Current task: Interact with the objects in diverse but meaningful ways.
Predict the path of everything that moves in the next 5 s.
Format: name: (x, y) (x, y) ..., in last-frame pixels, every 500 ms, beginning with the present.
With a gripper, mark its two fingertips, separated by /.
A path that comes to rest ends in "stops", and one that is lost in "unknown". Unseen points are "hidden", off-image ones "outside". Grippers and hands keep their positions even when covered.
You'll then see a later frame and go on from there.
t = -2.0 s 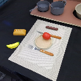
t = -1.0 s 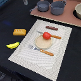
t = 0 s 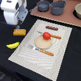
yellow toy banana: (13, 46) (13, 46) (13, 46) (13, 46) (13, 46) (13, 46) (14, 45) (15, 43) (17, 40) (23, 40) (28, 44)
gripper: (18, 26)/(22, 18) (12, 35)/(16, 26) (10, 41)/(13, 32) (9, 44)/(13, 35) (10, 47)/(14, 38) (10, 48)/(14, 39) (11, 45)/(13, 42) (12, 44)/(13, 42) (13, 40)/(14, 37) (19, 38)/(20, 35) (25, 44)/(26, 41)

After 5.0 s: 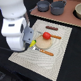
yellow toy banana: (28, 44) (34, 53) (36, 56) (36, 57) hidden (36, 57) stops
gripper: (25, 44)/(26, 41) (30, 53)/(31, 50) (33, 57)/(34, 54) (33, 59)/(34, 54) (37, 61)/(42, 49) (46, 48)/(51, 36) (55, 35)/(57, 23) (59, 28)/(60, 18) (60, 24)/(60, 15) (58, 23)/(58, 14) (55, 25)/(54, 16)

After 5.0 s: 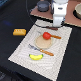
brown toy sausage: (52, 28) (52, 28) (52, 28) (52, 28) (52, 29) (53, 27) (57, 22) (55, 17) (53, 15) (50, 17) (46, 21)
gripper: (55, 25)/(54, 16) (53, 28)/(53, 21) (52, 31)/(51, 23) (52, 31)/(51, 24) (52, 30)/(51, 27) (52, 29)/(52, 28) (58, 23)/(58, 22) (57, 15)/(57, 13) (53, 14)/(53, 13) (51, 17)/(51, 15) (47, 20)/(47, 18)

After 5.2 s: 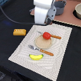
brown toy sausage: (44, 22) (36, 28) (25, 35) (16, 42) (11, 46) (9, 49) (11, 49) (12, 49) stops
gripper: (43, 21)/(44, 19) (35, 27)/(36, 25) (25, 34)/(27, 33) (15, 41)/(17, 39) (7, 45)/(10, 43) (7, 48)/(10, 46) (7, 49)/(12, 46) (6, 49)/(17, 42) (17, 42)/(28, 35) (28, 38)/(37, 30) (38, 33)/(45, 25)

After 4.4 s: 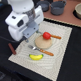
gripper: (26, 39)/(35, 31) (36, 35)/(43, 27) (45, 28)/(52, 20) (48, 31)/(54, 22) (46, 35)/(51, 27) (45, 37)/(51, 29) (45, 38)/(50, 30) (44, 39)/(49, 31) (43, 40)/(49, 32) (44, 40)/(48, 33) (46, 39)/(49, 34)

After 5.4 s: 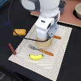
red toy tomato: hidden (55, 17) (54, 15) hidden hidden (46, 25) stops
gripper: (48, 35)/(52, 31) (53, 23)/(56, 18) (51, 18)/(54, 14) (45, 23)/(48, 19) (45, 26)/(47, 22) (45, 27)/(47, 22) (47, 24)/(50, 17) (42, 20)/(46, 14) (35, 22)/(40, 16) (29, 26)/(34, 20) (25, 29)/(31, 23)

